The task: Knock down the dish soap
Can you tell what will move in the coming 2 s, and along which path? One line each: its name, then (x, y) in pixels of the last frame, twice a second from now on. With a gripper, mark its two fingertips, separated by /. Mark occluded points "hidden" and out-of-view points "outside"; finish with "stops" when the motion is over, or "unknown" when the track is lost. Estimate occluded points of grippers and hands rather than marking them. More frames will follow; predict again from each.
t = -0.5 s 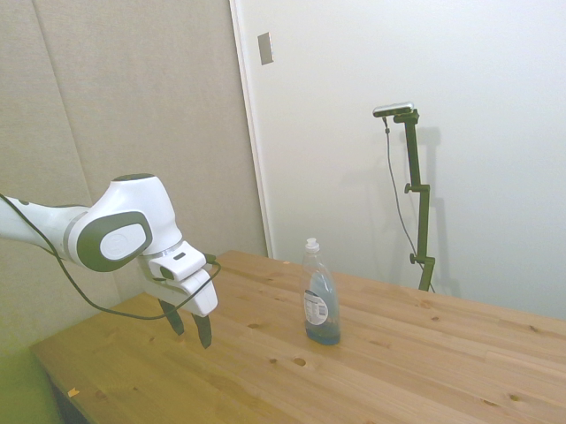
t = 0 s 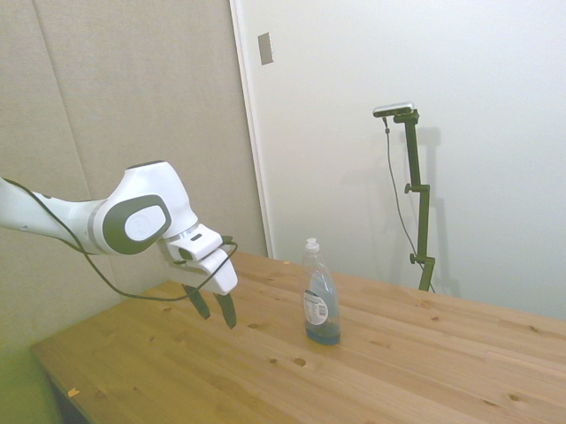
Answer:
clear bottle of blue dish soap: (321, 299) (321, 299) (321, 299) (325, 296) (352, 291)
gripper: (229, 321)/(207, 312) (268, 313)/(249, 305) (291, 318)/(283, 314) (307, 296)/(306, 296) (333, 286)/(333, 286)

